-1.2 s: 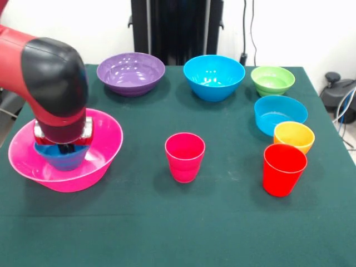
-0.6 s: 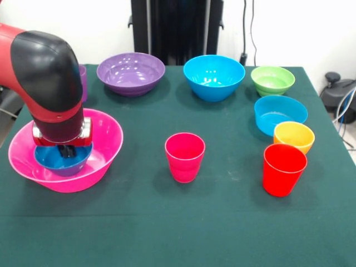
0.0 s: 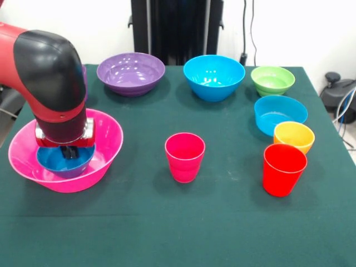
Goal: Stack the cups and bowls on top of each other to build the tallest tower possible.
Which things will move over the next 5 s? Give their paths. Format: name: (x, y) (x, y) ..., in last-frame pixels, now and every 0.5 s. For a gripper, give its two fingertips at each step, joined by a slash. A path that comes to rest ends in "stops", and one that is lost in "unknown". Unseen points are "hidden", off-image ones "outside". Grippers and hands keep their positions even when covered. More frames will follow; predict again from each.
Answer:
gripper: (74, 157)/(74, 157) (80, 155)/(80, 155) (83, 148)/(83, 148) (71, 114)/(71, 114) (77, 70)/(77, 70) (127, 71)/(127, 71) (176, 72)/(176, 72) (217, 69)/(217, 69) (220, 55)/(220, 55) (211, 29)/(211, 29) (217, 23)/(217, 23)

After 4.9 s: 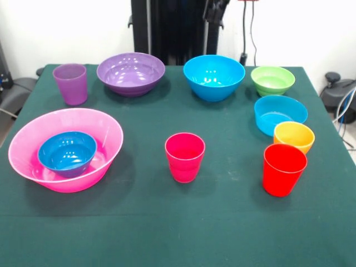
gripper: (217, 23)/(217, 23) (231, 52)/(231, 52) (235, 62)/(235, 62) (232, 52)/(232, 52) (210, 46)/(210, 46) (178, 50)/(178, 50) (154, 68)/(154, 68) (146, 83)/(146, 83) (160, 82)/(148, 77) (162, 82)/(147, 75) (160, 81)/(146, 75)

